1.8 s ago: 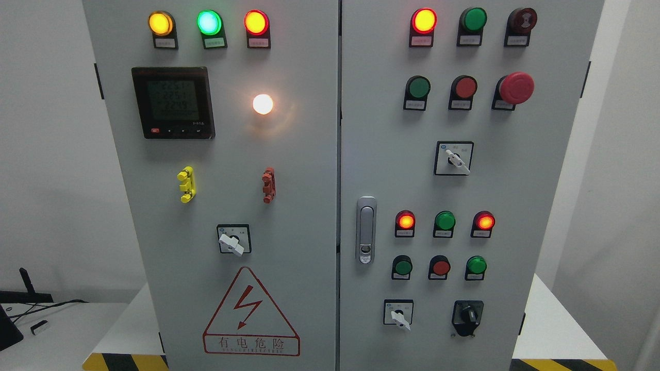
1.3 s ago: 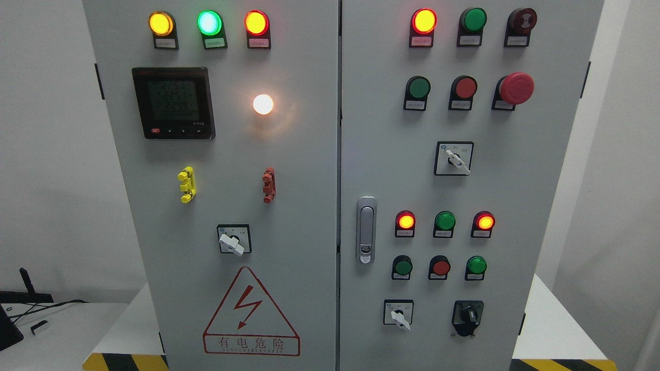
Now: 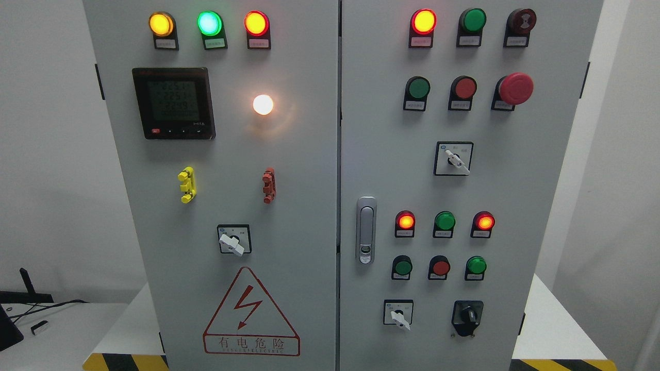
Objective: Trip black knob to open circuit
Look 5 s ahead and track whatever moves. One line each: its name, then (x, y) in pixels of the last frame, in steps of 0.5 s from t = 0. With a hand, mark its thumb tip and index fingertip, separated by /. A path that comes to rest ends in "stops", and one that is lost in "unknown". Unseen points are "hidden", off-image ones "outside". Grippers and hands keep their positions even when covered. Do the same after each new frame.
five-fingered robot hand: outside outside outside outside outside outside outside (529, 370)/(539, 359) (518, 363)/(527, 353) (503, 350)/(511, 338) (492, 343)/(500, 333)

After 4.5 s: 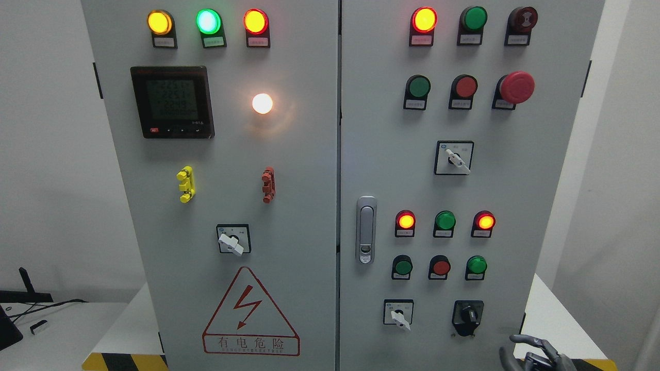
five-fingered robot hand: (502, 349)/(510, 338) (492, 343)/(500, 333) (485, 343)/(493, 333) (479, 341)/(486, 330) (472, 339)/(480, 329) (466, 337)/(474, 327) (464, 337)/(472, 327) (463, 335)/(471, 326) (462, 337)/(470, 327) (461, 340)/(468, 329) (457, 340)/(464, 329)

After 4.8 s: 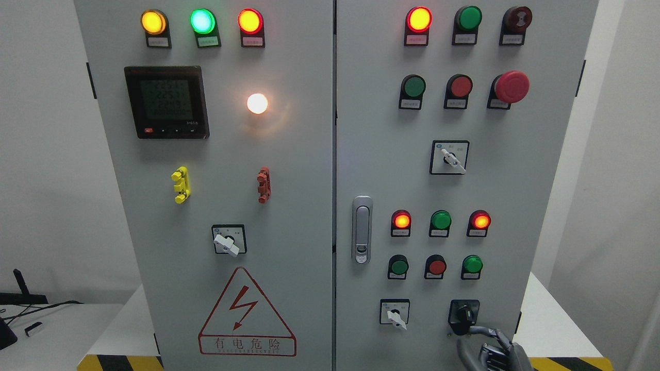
five-fingered robot hand: (460, 340)/(467, 329) (451, 339)/(459, 329) (443, 337)/(451, 329) (444, 336)/(453, 329) (448, 334)/(459, 325) (447, 335)/(458, 328) (450, 337)/(459, 330) (454, 339)/(463, 332) (458, 341)/(466, 334) (464, 343)/(471, 333) (480, 370)/(488, 358)

